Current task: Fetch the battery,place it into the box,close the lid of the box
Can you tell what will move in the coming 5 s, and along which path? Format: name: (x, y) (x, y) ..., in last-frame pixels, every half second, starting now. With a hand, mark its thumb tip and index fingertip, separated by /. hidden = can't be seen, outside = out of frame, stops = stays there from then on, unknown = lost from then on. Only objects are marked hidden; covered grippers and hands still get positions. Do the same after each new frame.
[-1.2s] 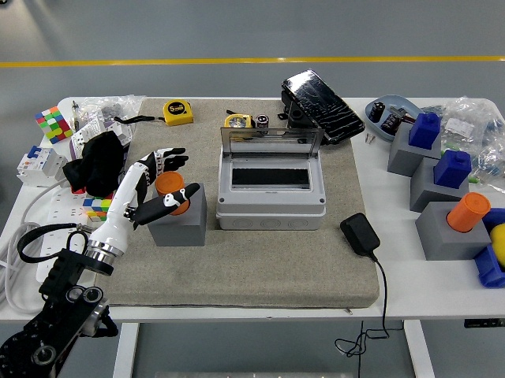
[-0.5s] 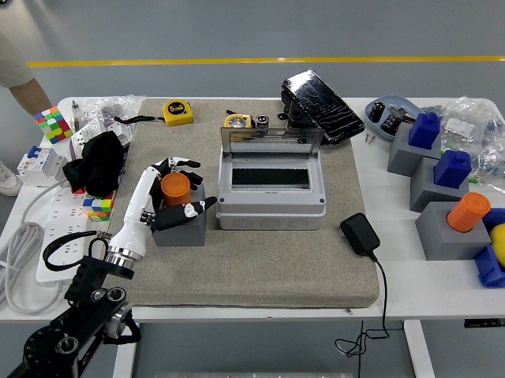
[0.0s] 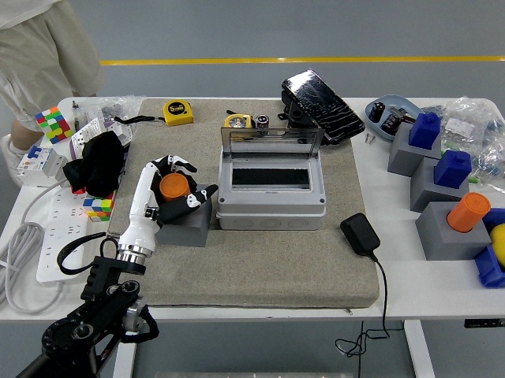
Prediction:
orange cylindrical battery: (177, 194) (180, 183) (236, 157) (274, 165) (268, 169) (272, 173) hidden hidden hidden hidden hidden
transparent box lid: (271, 142) (271, 142) (271, 142) (271, 141) (271, 139) (271, 140) (271, 141) (271, 146) (271, 169) stops
white and black robot hand: (217, 187)/(196, 171) (223, 179)/(196, 172) (285, 175)/(261, 154) (313, 193)/(307, 153) (307, 197)/(301, 158) (318, 197)/(323, 143) (336, 176)/(333, 113) (323, 173)/(312, 130) (331, 204)/(317, 167) (327, 173)/(308, 132) (211, 133)/(211, 103)
human hand on the left: outside (42, 77)/(39, 87) (113, 82)/(110, 89) (149, 58)/(148, 65) (158, 60)/(156, 66) (152, 65)/(150, 71) (152, 66)/(150, 73) (153, 66)/(152, 72) (159, 61)/(156, 68) (148, 39)/(147, 49) (17, 9)/(9, 19)
human hand on the right: outside (178, 0)/(181, 9) (239, 38)/(248, 52) (252, 115)/(264, 131) (255, 124)/(268, 138) (254, 124)/(267, 140) (254, 120)/(266, 144) (256, 119)/(268, 145) (260, 128)/(269, 145) (246, 125)/(263, 134) (11, 31)/(18, 46)

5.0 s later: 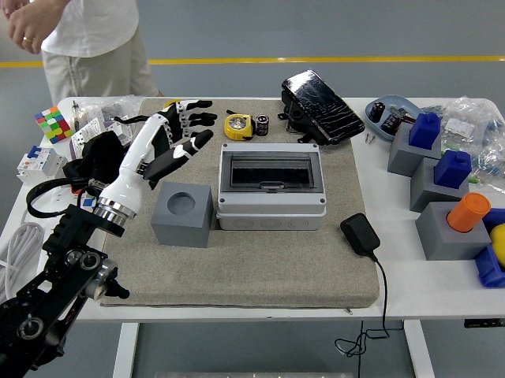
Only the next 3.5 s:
white and black robot hand: (211, 133)/(211, 103) (124, 112)/(121, 88) (122, 111)/(119, 90) (127, 115)/(121, 95) (128, 117)/(121, 97) (127, 117)/(120, 96) (124, 115)/(116, 95) (120, 112)/(112, 92)

